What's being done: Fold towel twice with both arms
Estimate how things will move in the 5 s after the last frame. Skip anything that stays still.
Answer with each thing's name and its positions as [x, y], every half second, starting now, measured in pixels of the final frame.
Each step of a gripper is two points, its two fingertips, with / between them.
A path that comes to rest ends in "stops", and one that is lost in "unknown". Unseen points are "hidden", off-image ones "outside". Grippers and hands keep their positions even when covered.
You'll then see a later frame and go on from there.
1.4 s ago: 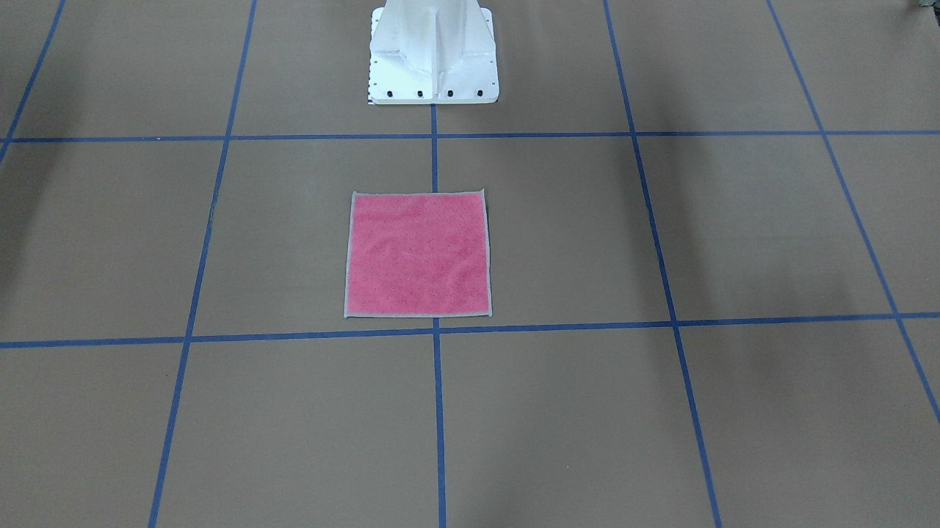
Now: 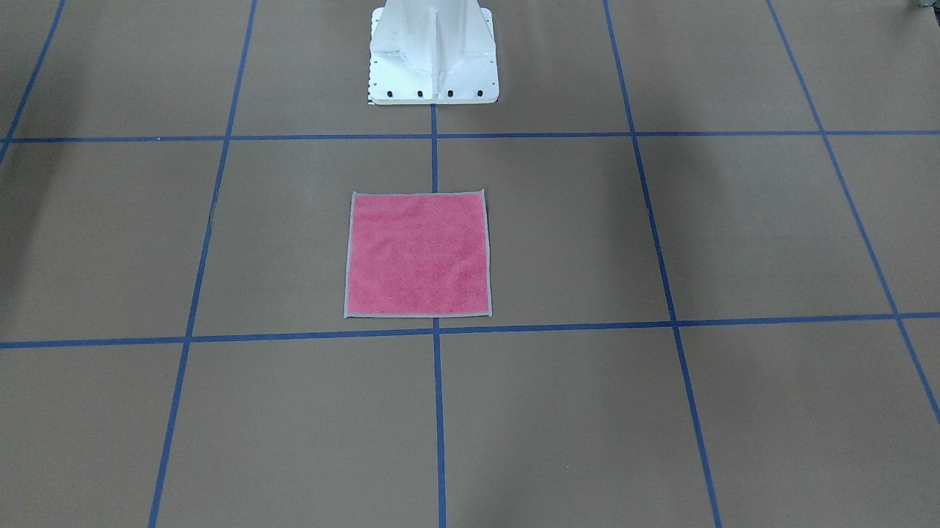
robot's left gripper: outside outside [934, 229]/[873, 207] [721, 230]/[677, 218] [587, 214]/[548, 207] [584, 213]/[545, 206] [572, 208]/[533, 201] [513, 186]/[476, 179] [500, 191]/[467, 191] [490, 201]/[465, 203] [485, 203]/[468, 204]
robot's right gripper: outside outside outside [148, 214]/[106, 215] [254, 200]/[220, 199] [257, 199]/[222, 199] [275, 201]/[243, 199] [334, 203]/[309, 198] [343, 195]/[322, 190] stops

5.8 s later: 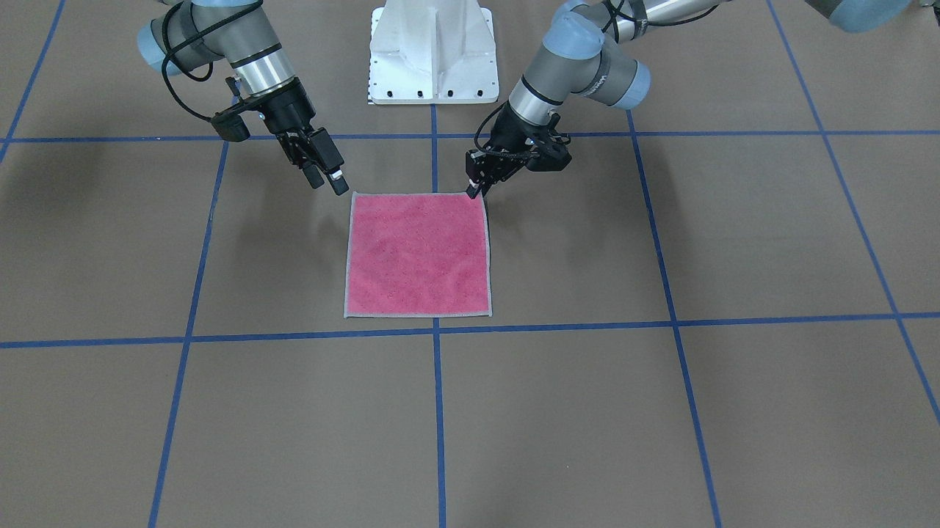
pink and grey towel: [419, 254] [419, 254] [419, 254] [419, 254] [419, 253] [419, 253] [417, 245] [413, 223] [413, 229] [413, 236] [413, 240]
robot's left gripper: [476, 198]/[469, 198] [472, 198]/[472, 198] [472, 198]/[472, 198] [473, 199]/[472, 199] [474, 199]/[473, 199] [473, 199]/[472, 199] [470, 187]/[469, 187] [469, 158]/[469, 158] [473, 168]/[472, 168] [470, 199]/[470, 199] [472, 217]/[472, 217]
robot's right gripper: [343, 193]/[321, 188] [346, 192]/[324, 187] [354, 200]/[337, 195] [370, 204]/[354, 197] [369, 203]/[359, 198] [364, 201]/[364, 201] [359, 186]/[358, 186] [352, 154]/[351, 153] [349, 176]/[349, 176] [349, 216]/[348, 216] [351, 225]/[351, 225]

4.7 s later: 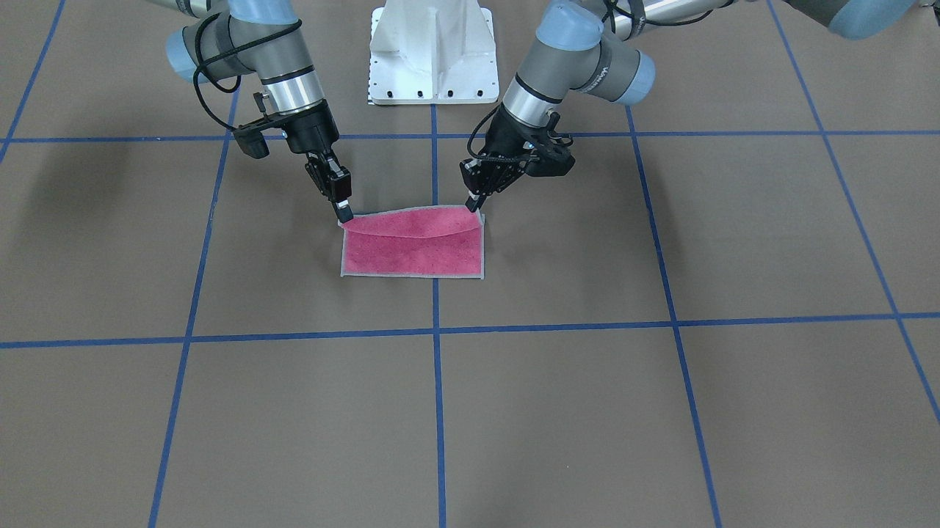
robot's left gripper: [471, 211]/[470, 211] [473, 219]/[472, 219] [475, 224]/[474, 224] [469, 238]/[468, 238] [473, 246]/[472, 246] [490, 255]/[471, 258] [502, 251]/[464, 256] [500, 238]/[459, 240] [494, 228]/[454, 230] [487, 224]/[453, 227] [484, 225]/[455, 228]
robot's right gripper: [348, 221]/[348, 221] [351, 228]/[351, 228] [344, 238]/[344, 238] [350, 245]/[350, 245] [351, 247]/[351, 247] [347, 261]/[337, 255] [346, 268]/[317, 255] [314, 267]/[268, 256] [248, 264]/[188, 261] [234, 262]/[172, 261] [234, 260]/[172, 260]

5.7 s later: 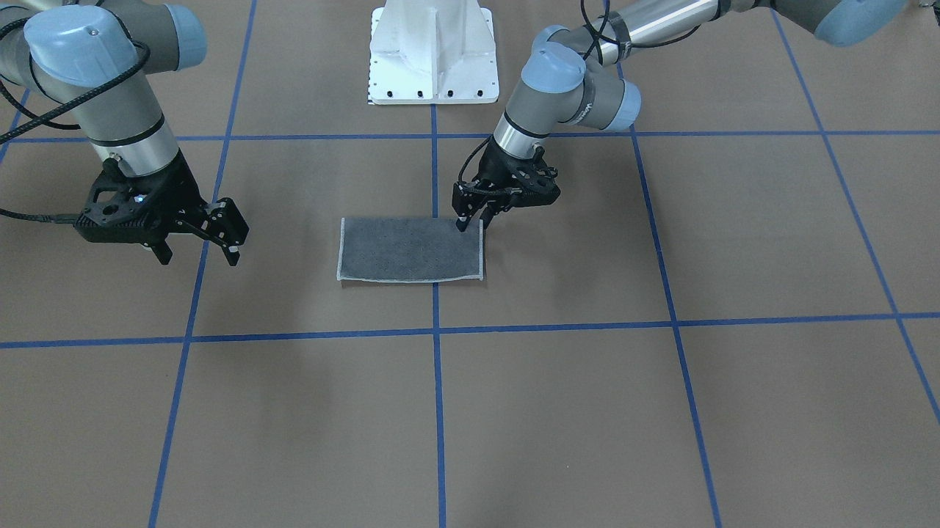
pink and grey towel: [411, 249] [411, 249] [411, 249] [412, 249] [450, 244] [455, 243] [458, 242] [449, 241] [439, 241] [430, 241] [430, 241]
robot's left gripper: [480, 228]/[460, 230] [486, 227]/[467, 229] [482, 227]/[470, 229] [479, 228]/[475, 228] [514, 222]/[513, 222] [528, 225]/[527, 225] [480, 217]/[480, 217] [435, 218]/[435, 218] [409, 219]/[408, 219] [403, 214]/[403, 214] [406, 211]/[383, 209]

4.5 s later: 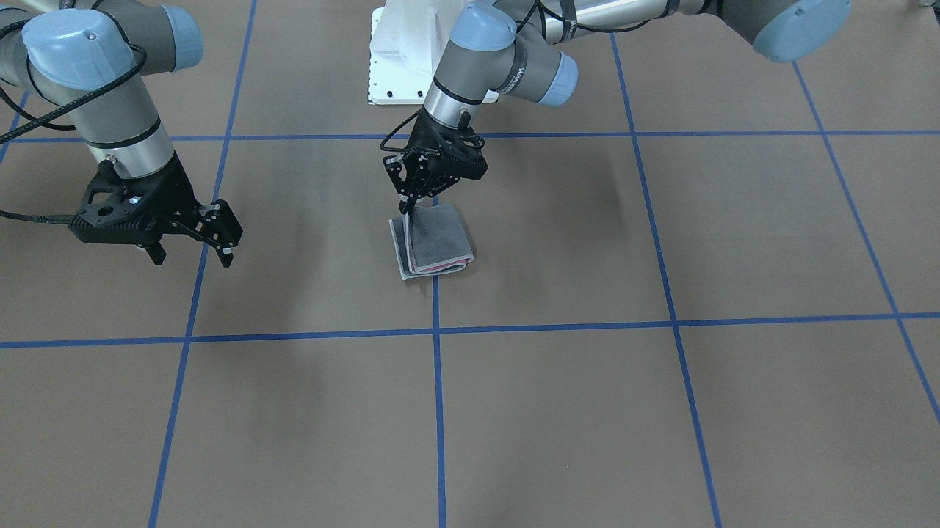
robot's left gripper: [404, 214]/[403, 214] [406, 212]/[385, 209] [419, 210]/[371, 203] [481, 221]/[431, 213] [628, 229]/[577, 215] [811, 226]/[753, 205] outside/[907, 177] outside outside outside outside
robot's right gripper: [227, 262]/[165, 261] [227, 262]/[165, 261] [225, 263]/[162, 262] [158, 266]/[91, 267] outside outside outside stops

